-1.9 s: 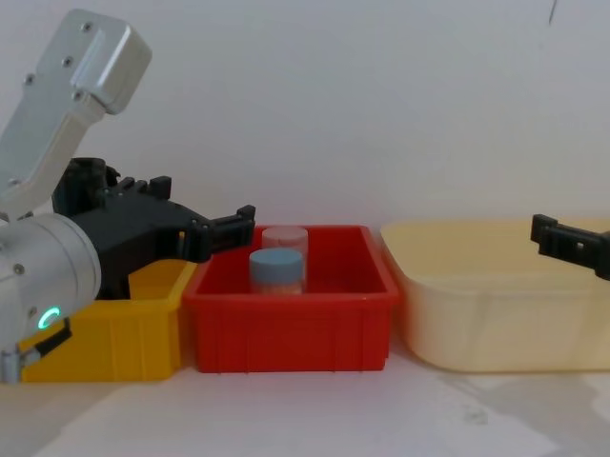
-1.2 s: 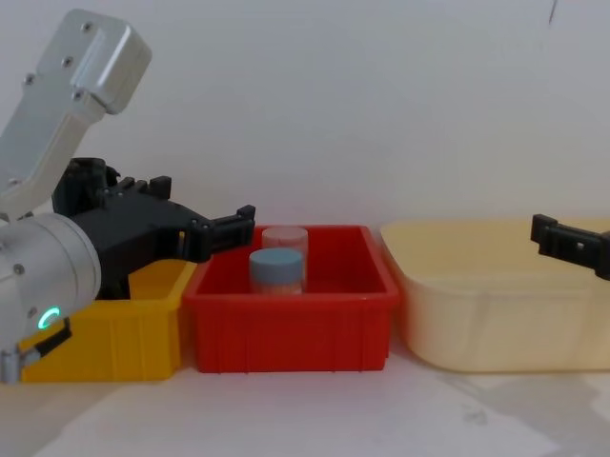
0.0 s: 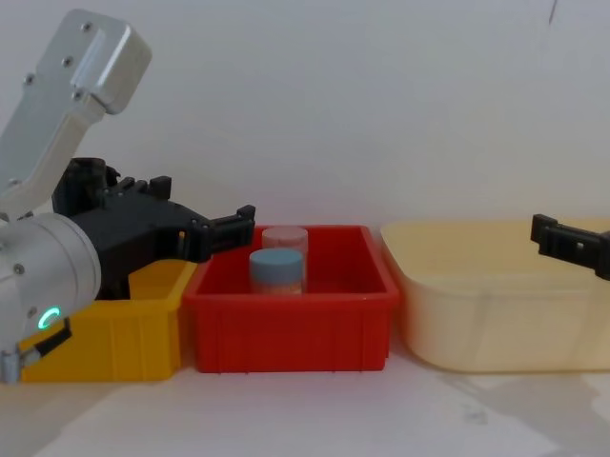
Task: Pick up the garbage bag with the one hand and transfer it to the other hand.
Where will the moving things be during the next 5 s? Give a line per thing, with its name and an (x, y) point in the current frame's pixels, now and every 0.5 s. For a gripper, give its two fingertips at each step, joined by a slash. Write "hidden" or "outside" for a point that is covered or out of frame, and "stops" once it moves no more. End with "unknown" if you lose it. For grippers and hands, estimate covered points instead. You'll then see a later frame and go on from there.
left gripper: (249, 225)/(163, 191) (252, 215)/(166, 183) (253, 175)/(167, 150) (185, 174)/(94, 156) (123, 177)/(37, 159) (108, 160)/(30, 144) (109, 146)/(38, 134) (106, 160)/(38, 153) (113, 176)/(46, 171) (126, 187)/(60, 182) (130, 191)/(65, 186)
right gripper: (538, 230)/(608, 217) (533, 229)/(608, 215) (486, 206)/(572, 192) (398, 141)/(488, 127) (295, 109)/(389, 96) (219, 113)/(310, 104) (202, 138)/(288, 128) (208, 161)/(289, 150) (219, 176)/(298, 165) (230, 187)/(307, 176) (226, 205)/(302, 191)

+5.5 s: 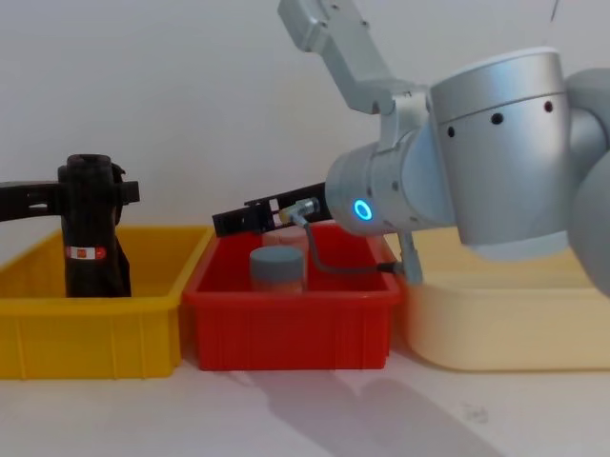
black garbage bag roll: (91, 254) (91, 254) (91, 254) (91, 254) (89, 253) (87, 252) (87, 251) (87, 251) (107, 183) (174, 72) (257, 30)
toothpick jar with blue lid: (277, 294) (278, 294) (279, 293) (281, 292) (285, 291) (287, 290) (287, 290) (287, 290) (293, 230) (355, 126) (453, 87)
left gripper: (132, 192)/(68, 188) (132, 192)/(68, 188) (132, 192)/(68, 188) (132, 192)/(68, 188) (127, 192)/(72, 188) (122, 192)/(76, 189) (117, 192)/(78, 189) (116, 192)/(78, 189) (133, 122)/(94, 120) (192, 20)/(152, 20) (271, 0)/(230, 0)
right gripper: (218, 225)/(294, 207) (230, 244)/(300, 224) (241, 263)/(307, 242) (251, 279)/(311, 257) (256, 278)/(305, 260) (259, 277)/(301, 262) (259, 277)/(301, 262) (259, 277)/(301, 262) (269, 209)/(311, 197) (331, 105)/(373, 96) (427, 70)/(470, 63)

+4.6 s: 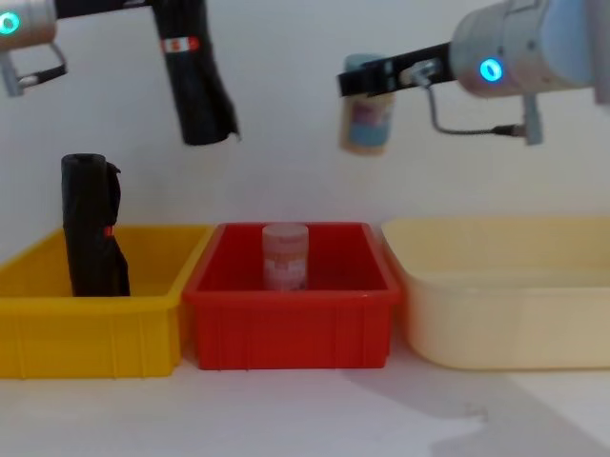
black garbage bag roll: (188, 49) (274, 25) (307, 16) (312, 13) stops
toothpick jar with blue lid: (367, 105) (475, 83) (589, 144) (598, 221) (595, 277) (607, 283) stops
left gripper: (204, 0)/(163, 0) (288, 0)/(247, 0) (318, 0)/(277, 0) (323, 0)/(282, 0) outside outside outside outside outside outside outside
right gripper: (343, 84)/(385, 76) (448, 67)/(491, 60) (558, 134)/(601, 125) (573, 193)/(608, 177) (561, 209)/(608, 185) (530, 185)/(596, 157) (457, 145)/(531, 116) (364, 112)/(435, 79) (328, 95)/(400, 63) (292, 79)/(364, 46) (272, 71)/(339, 42)

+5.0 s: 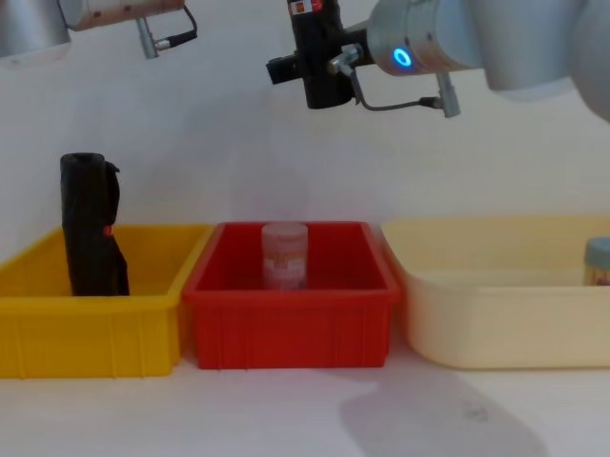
black garbage bag roll: (315, 11) (313, 11) (305, 10) (304, 10) (358, 7) (413, 3) (483, 21) (552, 128) (584, 247) (592, 272) (594, 272)
right gripper: (272, 71)/(339, 42) (262, 74)/(325, 47) (269, 70)/(315, 52) (268, 70)/(315, 52) (321, 64)/(368, 46) (374, 57)/(422, 39) (444, 75)/(492, 58) (499, 121)/(555, 103) (512, 135)/(577, 115) (516, 138)/(581, 118) (518, 139)/(582, 119)

